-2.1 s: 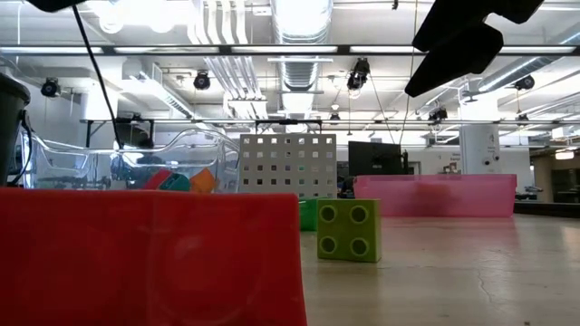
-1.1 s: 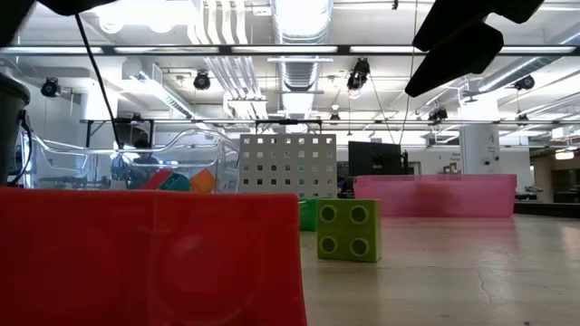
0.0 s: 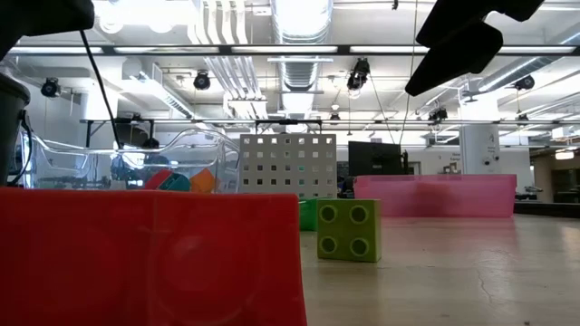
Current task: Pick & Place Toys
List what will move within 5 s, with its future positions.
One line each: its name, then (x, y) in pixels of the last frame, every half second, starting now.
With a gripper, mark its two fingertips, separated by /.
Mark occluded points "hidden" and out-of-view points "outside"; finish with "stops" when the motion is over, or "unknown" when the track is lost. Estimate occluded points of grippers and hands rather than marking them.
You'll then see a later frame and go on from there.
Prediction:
green foam die: hidden hidden hidden hidden hidden hidden hidden hidden hidden (190, 49) (243, 79)
robot's left gripper: outside outside outside outside outside outside outside outside outside (206, 27)/(206, 17) (254, 55)/(258, 52)

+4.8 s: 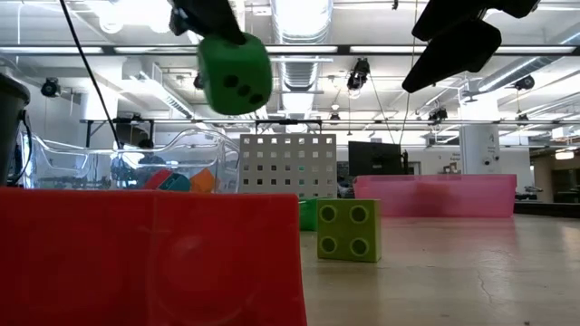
green foam die: (235, 73) (254, 88) (276, 107) (285, 124) (283, 127) stops
robot's left gripper: (237, 51)/(240, 46) (258, 71)/(262, 69) (276, 92)/(280, 91) (287, 110)/(291, 110) (291, 112)/(292, 114) (287, 112)/(288, 116) (288, 109)/(289, 117) (285, 101)/(288, 106) (255, 42)/(260, 16) (149, 38)/outside (112, 50)/outside
robot's right gripper: (416, 41)/(406, 90) (416, 41)/(406, 90) (416, 41)/(406, 90) (415, 40)/(406, 89) (415, 39)/(405, 89) (415, 39)/(405, 89) (415, 39)/(406, 89) (415, 39)/(405, 89) (415, 39)/(406, 89) (414, 39)/(405, 89) outside/(380, 58)

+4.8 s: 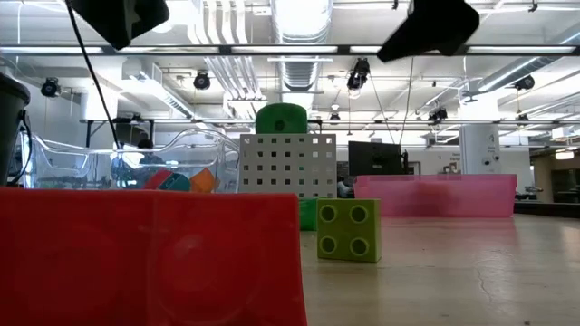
teal block: hidden hidden hidden hidden hidden hidden hidden (91, 85) (177, 102) (139, 161) (137, 169)
robot's left gripper: (123, 48)/outside (105, 70)/(28, 18) (60, 144)/outside outside outside outside outside (102, 109)/(70, 103) (177, 110)/(178, 110) (137, 165)/(140, 167) (134, 174)/(137, 175)
robot's right gripper: (401, 1)/(383, 63) (407, 22)/(386, 75) (418, 63)/(398, 102) (419, 62)/(398, 101) (419, 61)/(397, 101) (418, 59)/(397, 99) (418, 58)/(396, 99) (418, 57)/(396, 98) (418, 57)/(396, 99) (425, 55)/(398, 99) (425, 55)/(398, 98)

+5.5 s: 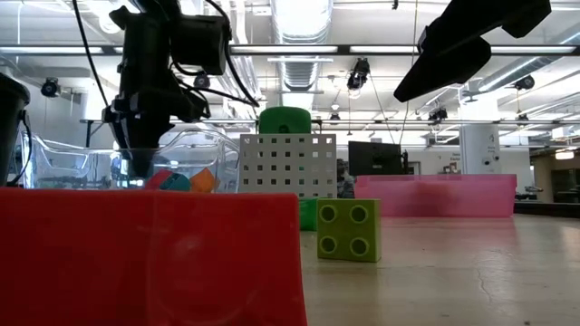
teal block: (140, 170) (127, 183) (130, 186) stops
robot's left gripper: (134, 174)/(140, 175) (120, 188)/(125, 190) (116, 192)/(125, 195) (108, 183)/(123, 188) (134, 139)/(144, 129) (185, 57)/(170, 15) (235, 90)/(225, 31) (231, 166)/(224, 132) (217, 187)/(209, 189) (203, 224)/(196, 237) (218, 237)/(218, 248)
robot's right gripper: (424, 55)/(398, 99) (427, 54)/(400, 99) (428, 54)/(400, 99) (428, 54)/(400, 99) (428, 54)/(402, 101) (424, 59)/(401, 104) (432, 62)/(405, 107) (446, 76)/(414, 116) stops

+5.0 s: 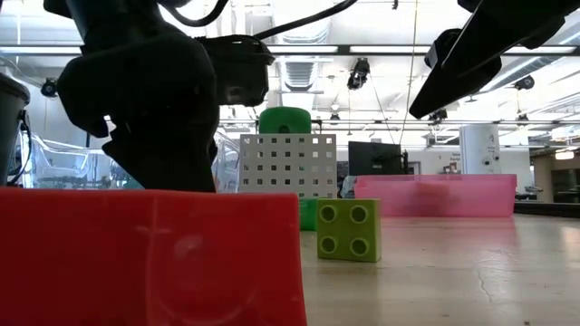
yellow block: hidden hidden hidden (208, 139) (187, 110) (159, 120) (130, 166) (118, 176) (111, 179) stops
robot's left gripper: (218, 237)/(218, 248) (220, 238)/(219, 246) (223, 230)/(222, 232) (215, 156)/(214, 149) (197, 68)/(202, 60) (159, 134)/(166, 133) (129, 175)/(135, 176) (111, 186)/(117, 188) (109, 189)/(115, 190) (106, 188)/(123, 191) (106, 189)/(131, 189)

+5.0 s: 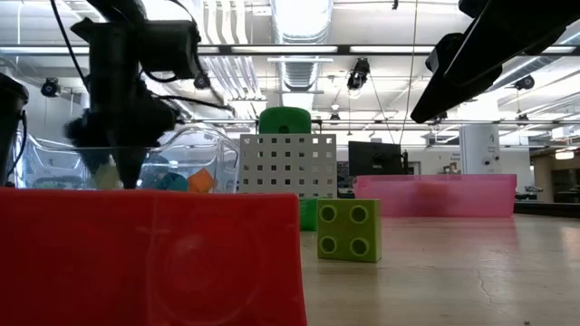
green foam die: (285, 131) (285, 131) (285, 131) (285, 131) (285, 131) (283, 131) (273, 126) (284, 131) stops
yellow block: (108, 177) (111, 174) (128, 165) (143, 150) (165, 106) (171, 91) (167, 108) (179, 99) (188, 92) (194, 88) (194, 88)
robot's left gripper: (106, 189)/(131, 189) (109, 187)/(138, 186) (116, 178)/(150, 174) (138, 170)/(174, 155) (168, 124)/(196, 92) (176, 106)/(201, 65) (172, 124)/(191, 90) (187, 115)/(200, 79) (198, 106)/(210, 67) (202, 103)/(213, 65) (201, 102)/(211, 63)
robot's right gripper: (447, 84)/(415, 121) (447, 84)/(415, 120) (446, 83)/(415, 120) (443, 83)/(413, 120) (303, 23)/(315, 46) (246, 71)/(246, 72) (212, 83)/(212, 83) (204, 74)/(204, 74) (196, 61)/(196, 61) (194, 70)/(194, 70) (192, 56)/(192, 56)

